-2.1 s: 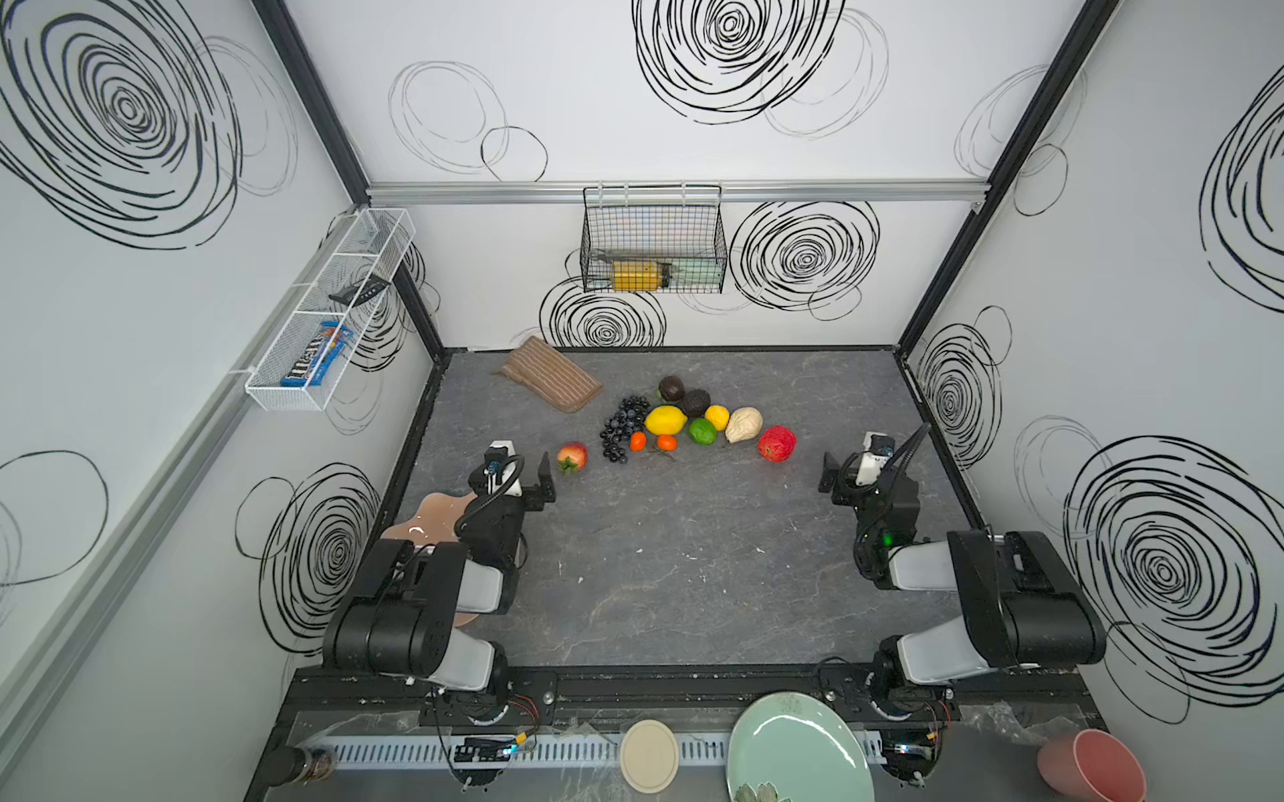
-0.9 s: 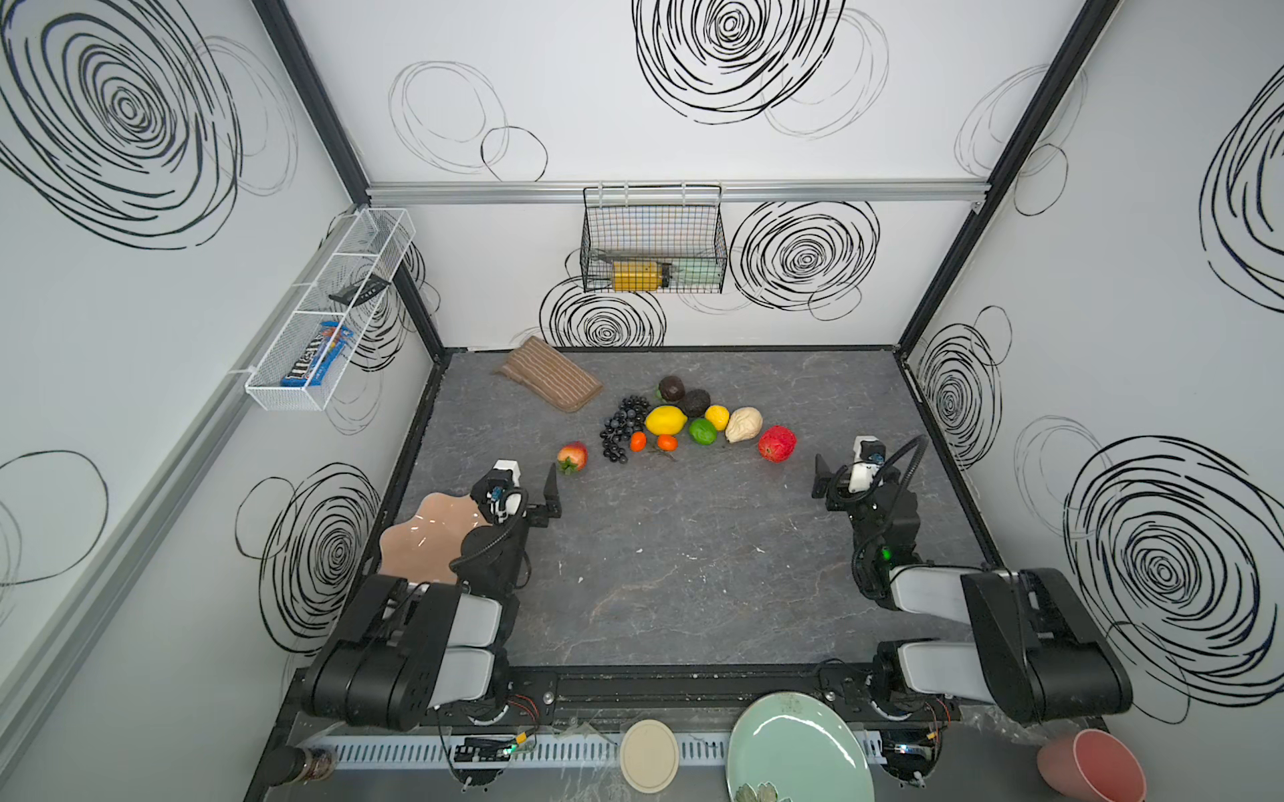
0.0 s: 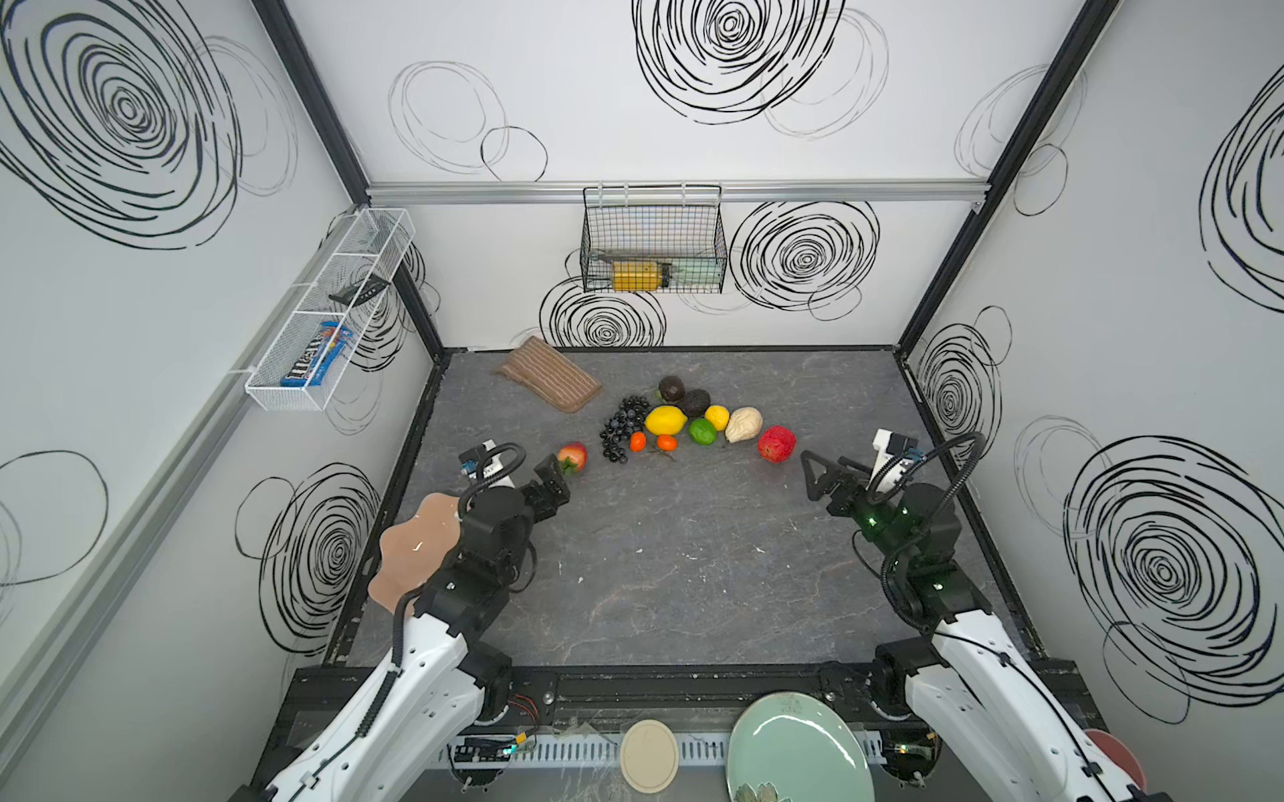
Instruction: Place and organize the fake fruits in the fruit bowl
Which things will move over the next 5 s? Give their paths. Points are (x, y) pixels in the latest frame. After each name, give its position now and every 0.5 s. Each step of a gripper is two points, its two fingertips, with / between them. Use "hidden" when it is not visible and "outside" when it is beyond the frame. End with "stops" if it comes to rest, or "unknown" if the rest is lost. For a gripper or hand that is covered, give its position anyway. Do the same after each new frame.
pink scalloped fruit bowl: (443, 561) (443, 561) (447, 561) (449, 558) (459, 544) (480, 535) (555, 541) (653, 548) (664, 549) stops
robot's left gripper: (509, 478)/(555, 458) (500, 501)/(552, 485) (497, 508)/(547, 505) (504, 521)/(533, 523) (512, 521)/(525, 523) (537, 520)/(543, 521) (618, 545)/(622, 547) (719, 566)/(725, 571) (706, 549)/(739, 573) (548, 498)/(597, 486) (575, 524)/(616, 511)
robot's right gripper: (802, 455)/(836, 462) (792, 479)/(825, 487) (789, 490)/(824, 497) (788, 494)/(826, 500) (789, 495)/(827, 501) (792, 495)/(831, 502) (811, 478)/(854, 490) (876, 463)/(920, 487) (869, 464)/(916, 488) (796, 474)/(840, 487) (734, 520)/(775, 524)

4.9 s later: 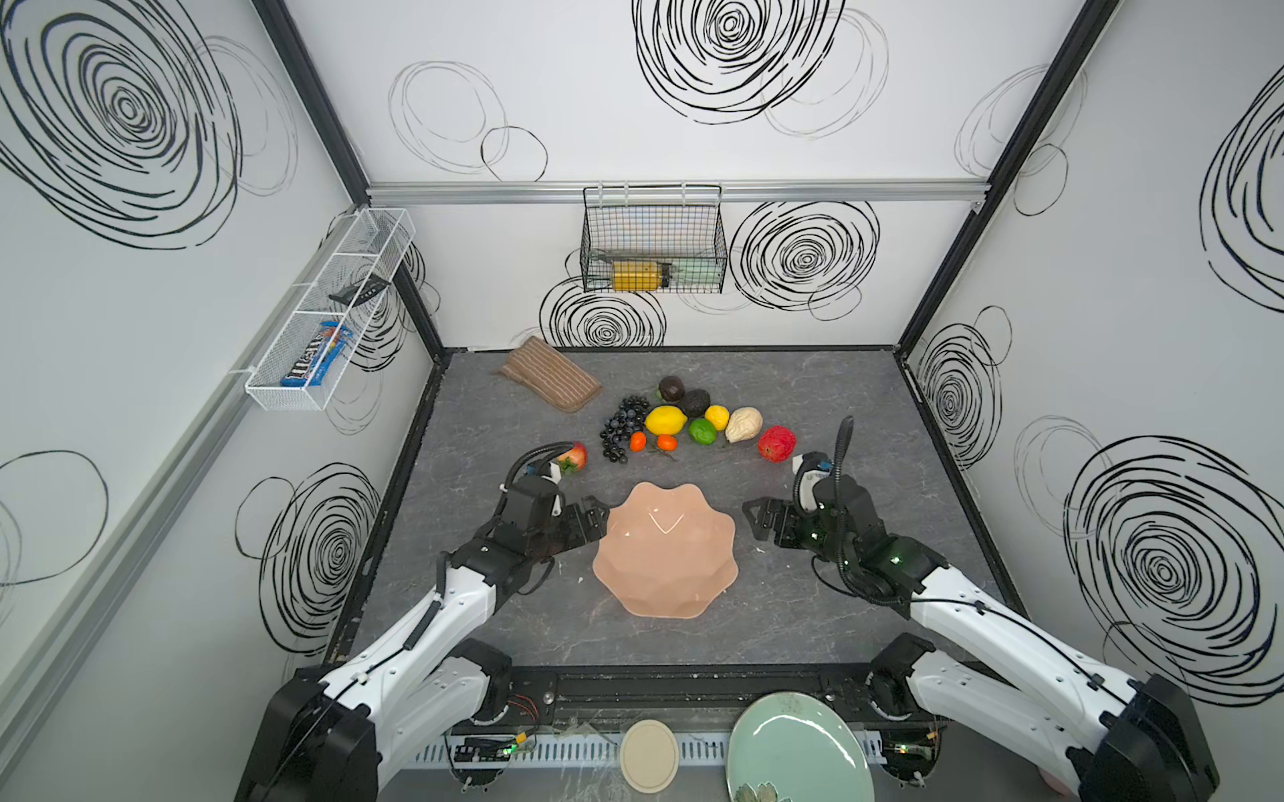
pink scalloped fruit bowl: (664, 549) (664, 549) (693, 557) stops
red apple: (776, 443) (776, 443) (776, 443) (776, 443) (776, 443) (776, 443) (776, 443) (776, 443) (780, 443) (773, 436) (724, 498)
robot's left gripper: (568, 524)/(609, 510) (608, 538)/(649, 533) (645, 543)/(688, 546) (619, 525)/(663, 523) (558, 514)/(604, 511) (555, 513)/(601, 516) (555, 515)/(602, 518) (555, 515)/(602, 518) (556, 516)/(602, 519) (564, 519)/(611, 522) (626, 499)/(661, 505)
robot's right gripper: (743, 508)/(784, 513) (717, 538)/(758, 540) (728, 534)/(769, 537) (745, 513)/(788, 519) (795, 441)/(838, 457) (784, 430)/(821, 453) (764, 432)/(798, 457) (761, 436)/(792, 460) (766, 438)/(793, 457) (754, 436)/(784, 446) (703, 512)/(729, 492)

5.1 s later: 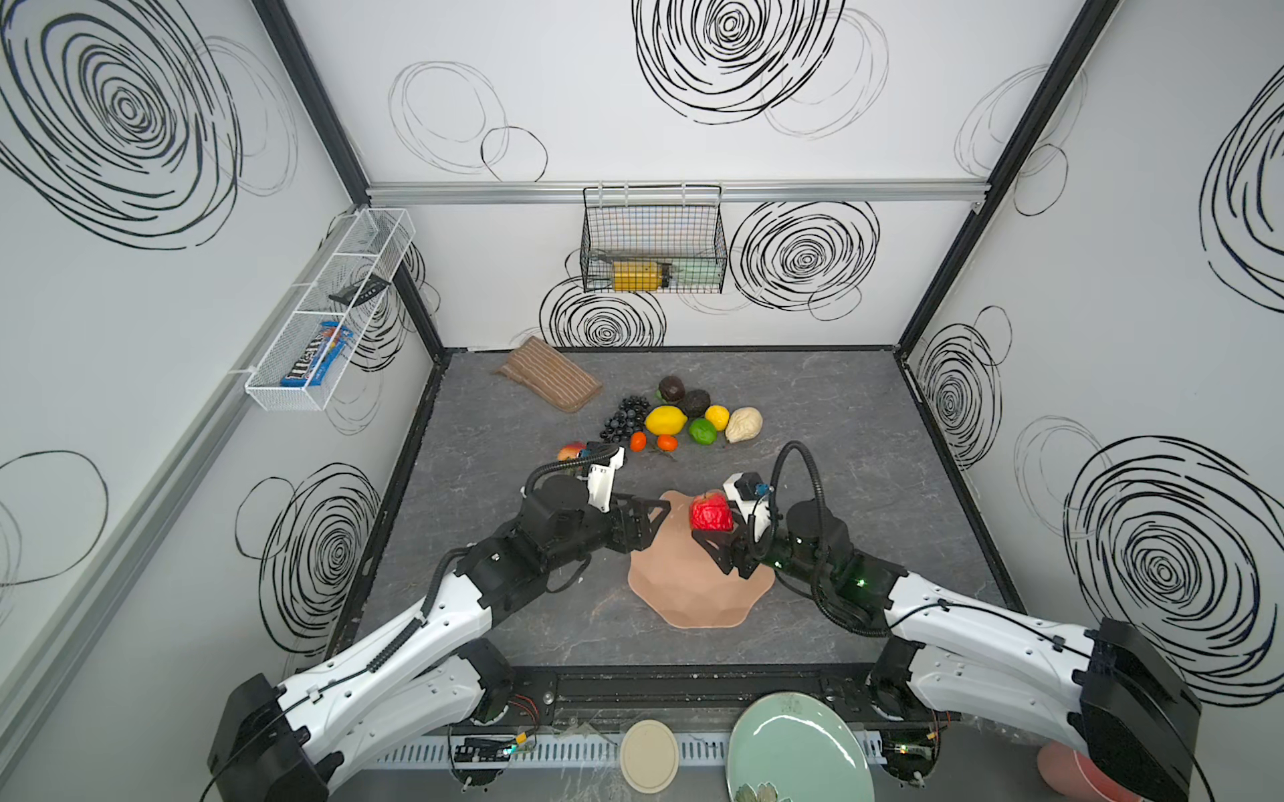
red apple: (710, 515) (699, 536) (694, 548) (692, 550) (690, 551) (694, 550) (707, 565) hidden hidden hidden (692, 553)
robot's left gripper: (637, 500)/(670, 507) (663, 511)/(686, 519) (675, 524)/(689, 529) (676, 525)/(687, 530) (681, 528)/(683, 529) (672, 517)/(674, 517) (699, 544)/(701, 545) (689, 534)/(692, 535) (689, 536)/(697, 541) (683, 525)/(705, 537) (589, 492)/(623, 495)
robot's right gripper: (693, 533)/(717, 507) (679, 564)/(699, 528) (676, 565)/(697, 529) (674, 571)/(694, 534) (674, 570)/(696, 532) (684, 556)/(722, 512) (762, 497)/(811, 489) (765, 510)/(811, 503) (765, 510)/(811, 502) (767, 509)/(814, 504) (773, 471)/(821, 474)

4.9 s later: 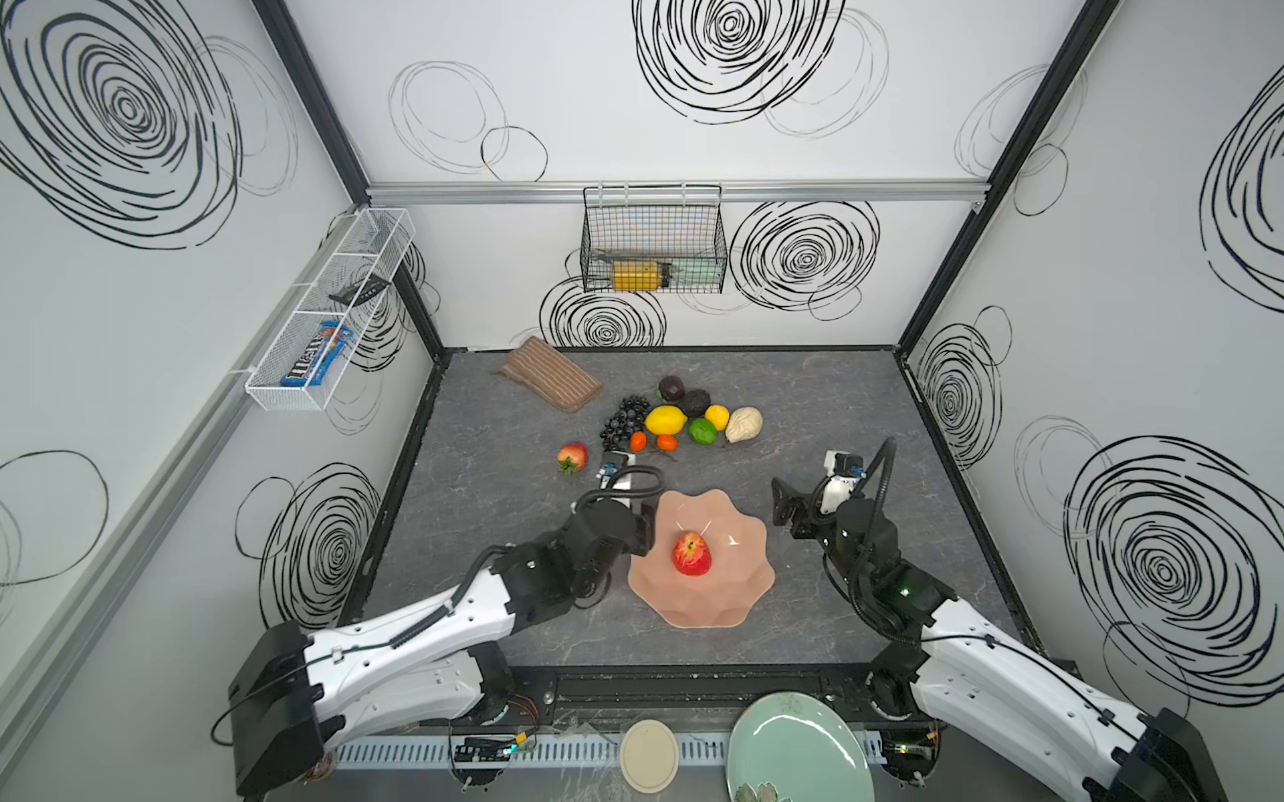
beige pear: (744, 425) (744, 425) (744, 425) (744, 425) (746, 425) (748, 426) (749, 432) (742, 456) (731, 481) (708, 506) (696, 516)
robot's left gripper: (622, 490)/(655, 497) (561, 510)/(599, 511) (562, 513)/(604, 517) (564, 514)/(608, 518) (564, 515)/(609, 519) (564, 515)/(609, 519) (564, 515)/(610, 520) (600, 513)/(641, 526) (671, 507)/(712, 542) (678, 501)/(721, 534) (674, 498)/(715, 527)
robot's right gripper: (775, 480)/(823, 482) (753, 443)/(799, 447) (744, 411)/(785, 423) (733, 413)/(771, 430) (736, 410)/(772, 429) (735, 413)/(767, 430) (740, 421)/(767, 436) (749, 428)/(772, 445) (717, 470)/(732, 487) (697, 491)/(711, 506) (685, 500)/(700, 515)

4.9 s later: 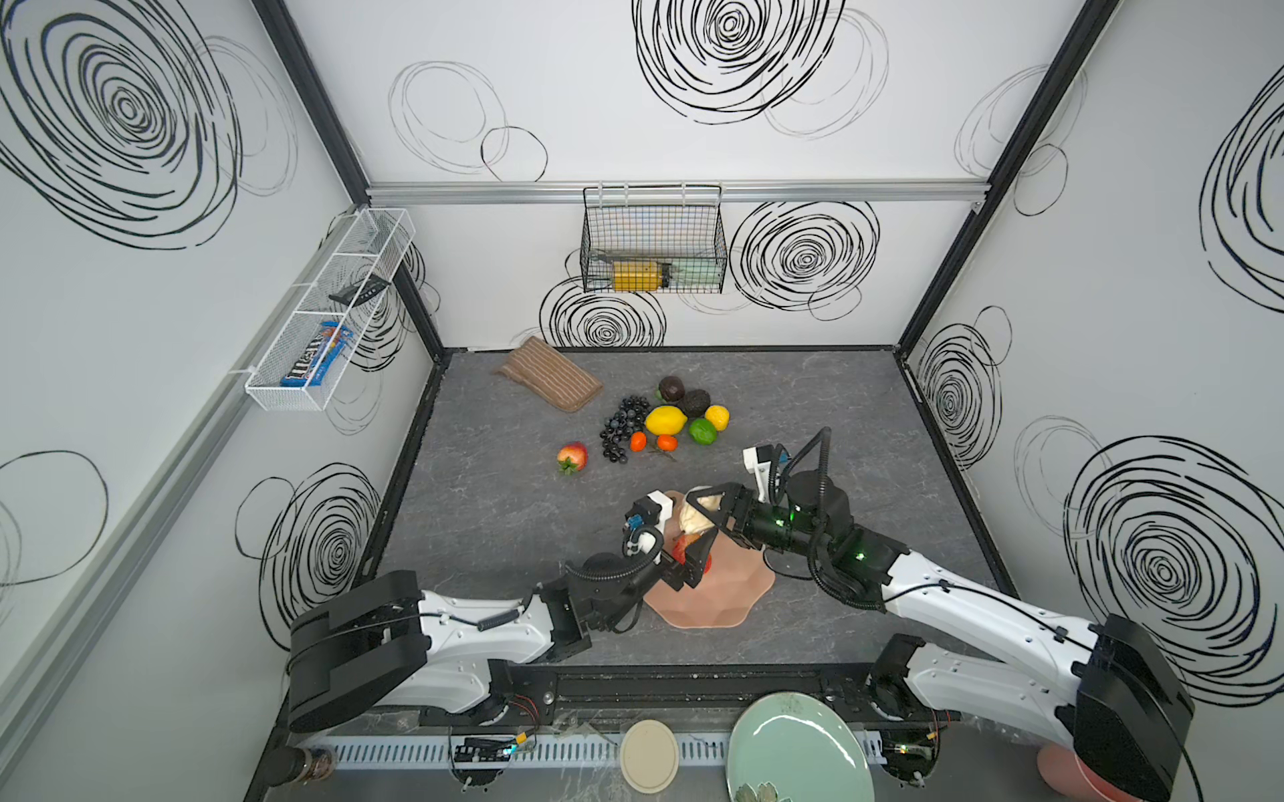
beige pear: (698, 515) (689, 519) (687, 519) (686, 518) (686, 522) (672, 539) (657, 550) (659, 551) (671, 551) stops
robot's left gripper: (675, 499)/(716, 527) (673, 497)/(713, 524) (678, 500)/(710, 522) (678, 504)/(708, 525) (679, 502)/(709, 525) (653, 533)/(682, 555) (646, 545)/(674, 564) (648, 551)/(676, 569) (660, 553)/(688, 571) (669, 557)/(698, 577) (667, 556)/(701, 579)
robot's right gripper: (688, 499)/(702, 513) (679, 505)/(695, 519) (679, 505)/(695, 519) (677, 502)/(700, 519) (739, 476)/(767, 491) (774, 491)/(808, 505) (774, 507)/(807, 521) (770, 514)/(800, 529) stops

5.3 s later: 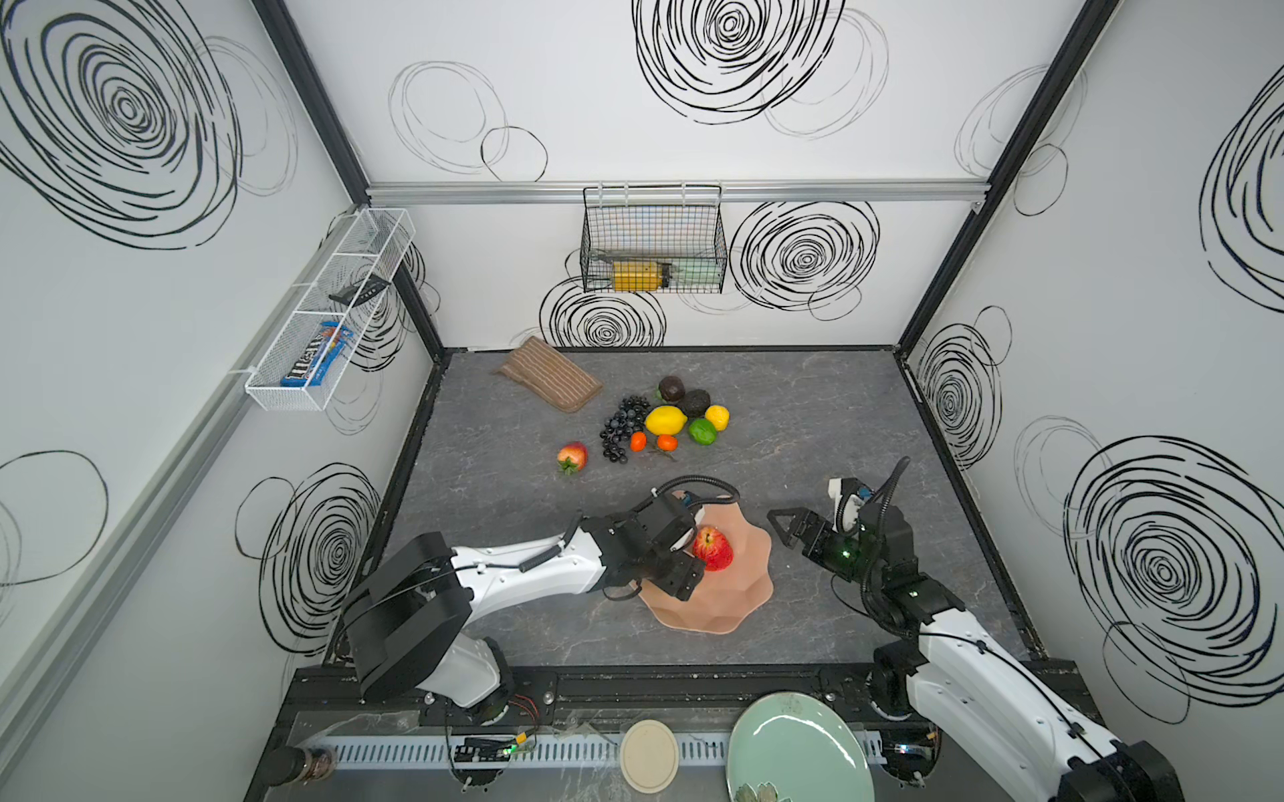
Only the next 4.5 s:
robot's left gripper: (666, 553)/(701, 577) (669, 558)/(705, 586) (666, 542)/(709, 574) (590, 498)/(639, 512) (571, 522)/(618, 536) stops
robot's right gripper: (769, 515)/(797, 532) (769, 514)/(797, 531) (770, 513)/(799, 529) (753, 469)/(790, 479) (714, 428)/(751, 431) (703, 413)/(740, 414) (689, 400)/(726, 395) (683, 401)/(717, 394) stops

